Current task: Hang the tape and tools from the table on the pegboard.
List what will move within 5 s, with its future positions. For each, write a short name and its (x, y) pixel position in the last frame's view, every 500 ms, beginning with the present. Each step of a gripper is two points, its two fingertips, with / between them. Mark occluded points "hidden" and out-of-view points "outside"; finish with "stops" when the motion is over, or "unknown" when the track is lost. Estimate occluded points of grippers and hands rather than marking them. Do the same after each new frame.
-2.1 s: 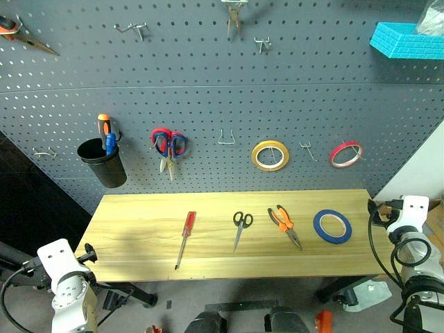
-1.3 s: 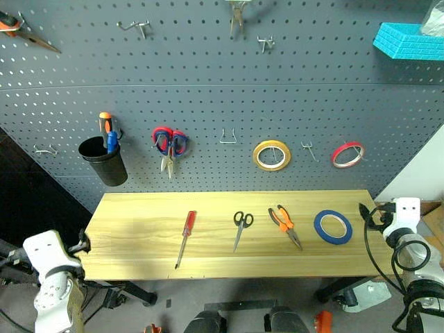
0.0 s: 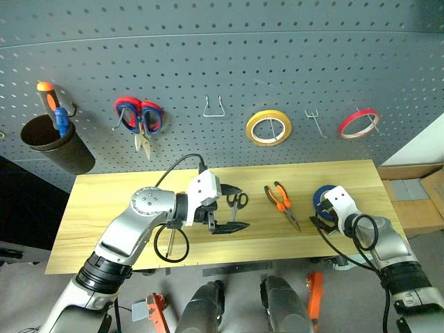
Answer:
blue tape roll: (330, 203) (328, 200) (324, 178) (321, 143) (310, 136) (300, 130) (297, 127) (290, 125) (285, 125) stops
orange and black pliers: (282, 205) (280, 203) (279, 202) (277, 201) (275, 201) (273, 200) (270, 200) (267, 199) (265, 199) (262, 196) (244, 178)
small black scissors: (235, 209) (233, 207) (232, 207) (230, 207) (229, 207) (227, 207) (224, 206) (221, 207) stops
red-handled screwdriver: (173, 224) (171, 223) (170, 222) (169, 222) (168, 223) (166, 223) (163, 223) (160, 225) stops
left gripper: (250, 225)/(243, 191) (249, 232)/(247, 196) (240, 221)/(236, 186) (233, 211)/(227, 176) (228, 200)/(220, 166) (223, 190)/(213, 156) (203, 199)/(193, 167) (201, 203)/(191, 171) (201, 203)/(192, 172) (200, 201)/(188, 171) (185, 187)/(164, 162)
right gripper: (310, 218)/(327, 206) (314, 213)/(325, 204) (310, 195)/(316, 188) (299, 167)/(306, 159) (286, 185)/(299, 166) (273, 202)/(292, 173) (254, 194)/(270, 181) (256, 200)/(268, 188) (257, 202)/(267, 192) (255, 199)/(264, 191) (234, 182)/(248, 173)

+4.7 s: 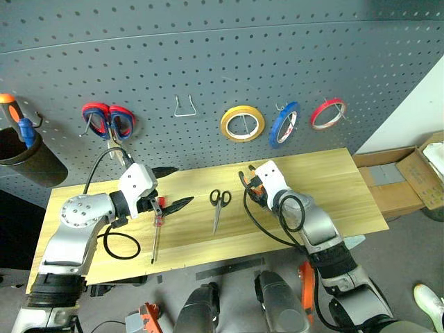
blue tape roll: (284, 125) (287, 125) (287, 124) (287, 124) (288, 125) (290, 125) (294, 125) (296, 126) (298, 127) (305, 126) (307, 126)
orange and black pliers: (257, 189) (235, 170) (200, 101) (158, 53) (161, 58) (171, 70) (186, 85) (197, 94) (202, 93) (207, 93) (210, 92)
small black scissors: (219, 207) (221, 207) (221, 207) (221, 207) (222, 207) (223, 206) (225, 206) (226, 205) (229, 205) (232, 205) (234, 205)
red-handled screwdriver: (157, 227) (160, 224) (160, 224) (160, 224) (161, 224) (162, 223) (164, 221) (166, 220) (169, 219) (172, 218) (173, 217)
left gripper: (194, 197)/(179, 169) (178, 181)/(154, 157) (170, 176)/(142, 156) (166, 169)/(135, 151) (173, 156)/(142, 136) (176, 152)/(145, 133) (177, 153)/(146, 135) (183, 167)/(154, 150) (198, 197)/(172, 182) (220, 219)/(195, 206) (238, 219)/(217, 210)
right gripper: (249, 193)/(259, 185) (223, 174)/(241, 164) (184, 110)/(205, 95) (139, 63)/(165, 53) (147, 69)/(170, 48) (161, 80)/(184, 54) (178, 93)/(203, 65) (205, 122)/(226, 92) (240, 171)/(251, 142) (249, 206)/(255, 173) (254, 221)/(258, 186)

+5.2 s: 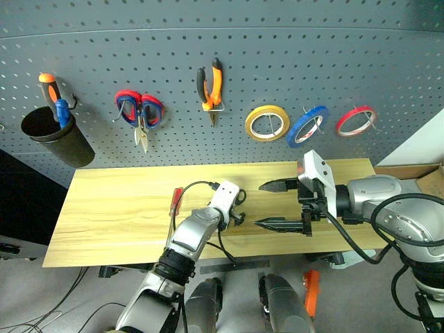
small black scissors: (234, 205) (232, 205) (231, 204) (215, 200) (215, 200) (214, 200) (214, 200) (214, 200) (213, 199) (185, 184) (144, 160)
left gripper: (243, 214)/(223, 207) (233, 208)/(223, 204) (229, 206)/(224, 204) (214, 196)/(208, 194) (197, 186)/(190, 185) (206, 194)/(197, 192) (216, 202)/(205, 199) (216, 204)/(209, 202) (214, 198)/(210, 198) (186, 189)/(181, 188) (146, 169)/(140, 167)
right gripper: (254, 223)/(259, 188) (255, 222)/(259, 188) (255, 221)/(259, 186) (255, 218)/(259, 183) (254, 215)/(259, 180) (255, 218)/(259, 182) (256, 221)/(259, 185) (255, 223)/(258, 186) (255, 223)/(257, 186) (251, 208)/(257, 170) (253, 201)/(256, 161)

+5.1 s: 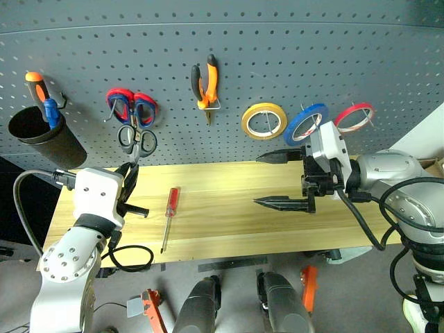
blue tape roll: (306, 124) (312, 126) (315, 126) (315, 126) (312, 125) (310, 123) (304, 122) (302, 122) (307, 123) (312, 126) (312, 126)
orange and black pliers: (205, 89) (215, 89) (217, 89) (216, 89) (213, 89) (210, 89) (203, 89) (201, 89) (209, 90) (216, 91) (217, 92)
small black scissors: (135, 155) (110, 127) (128, 129) (132, 132) (132, 129) (132, 122) (126, 123) (122, 123) (130, 121) (138, 120) (140, 121)
red-handled screwdriver: (169, 217) (174, 214) (175, 214) (174, 214) (173, 215) (171, 215) (167, 217) (150, 206) (87, 143) (26, 54) (19, 82)
left gripper: (138, 164)/(131, 162) (116, 139)/(108, 137) (132, 144)/(127, 142) (138, 146)/(130, 144) (159, 169)/(141, 166) (181, 198)/(161, 194) (181, 202)/(165, 200) (156, 188)/(148, 186) (97, 125)/(82, 124) (32, 35)/(17, 38) (14, 48)/(3, 53)
right gripper: (253, 200)/(256, 160) (251, 193)/(255, 152) (250, 187)/(253, 147) (249, 187)/(252, 147) (243, 186)/(250, 151) (234, 186)/(247, 158) (228, 200)/(239, 169) (228, 201)/(237, 166) (226, 193)/(231, 149) (224, 180)/(227, 135) (226, 179)/(228, 135)

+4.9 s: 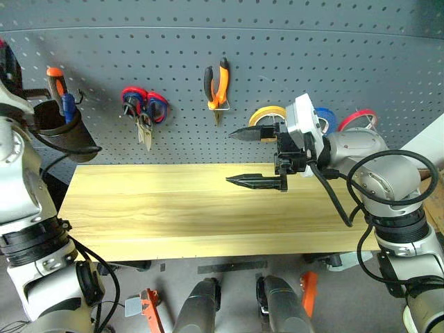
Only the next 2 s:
blue tape roll: (313, 126) (311, 126) (306, 130) (297, 136) (291, 143)
orange and black pliers: (217, 92) (217, 92) (215, 98) (211, 108) (210, 118)
small black scissors: (139, 121) (140, 121) (141, 126) (142, 134) (146, 143)
red-handled screwdriver: (12, 76) (47, 103) (64, 119) (68, 128) (78, 137)
left gripper: (8, 45)/(0, 47) (36, 58)/(14, 75) (74, 92)/(44, 107) (137, 148)/(104, 152) (182, 201)/(146, 197)
right gripper: (225, 179)/(228, 135) (226, 179)/(229, 136) (233, 181)/(241, 143) (244, 183)/(260, 154) (257, 191)/(278, 174)

